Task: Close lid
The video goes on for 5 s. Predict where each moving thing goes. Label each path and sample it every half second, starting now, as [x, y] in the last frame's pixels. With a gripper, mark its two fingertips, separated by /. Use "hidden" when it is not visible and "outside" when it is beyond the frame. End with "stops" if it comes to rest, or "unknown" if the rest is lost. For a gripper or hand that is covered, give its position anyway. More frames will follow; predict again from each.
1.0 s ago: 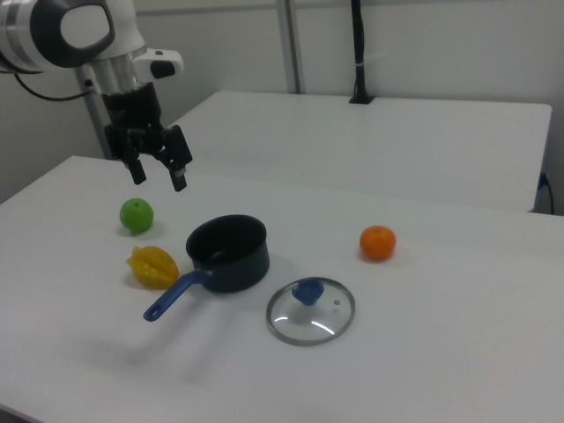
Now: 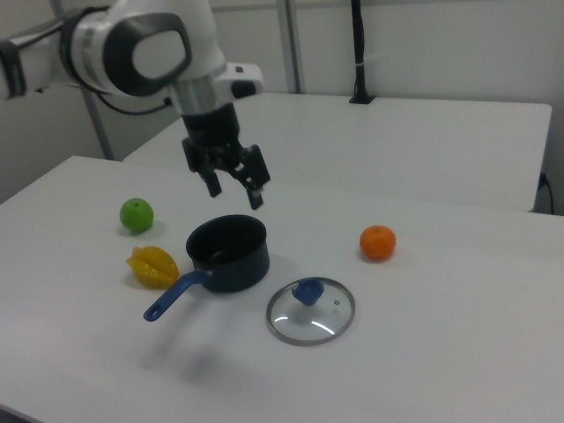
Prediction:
glass lid with blue knob: [310, 310] [310, 310] [310, 310] [310, 310] [310, 310] [312, 307] [314, 301] [291, 269] [258, 236] [242, 235] [226, 233]
black robot gripper: [216, 195]/[256, 208] [265, 241]/[304, 256] [279, 260]/[317, 274] [284, 273]/[320, 285] [289, 285]/[324, 296] [294, 286]/[325, 296] [298, 282]/[325, 291] [277, 251]/[301, 259] [244, 219]/[266, 225] [227, 219]/[249, 224] [210, 219]/[231, 222]

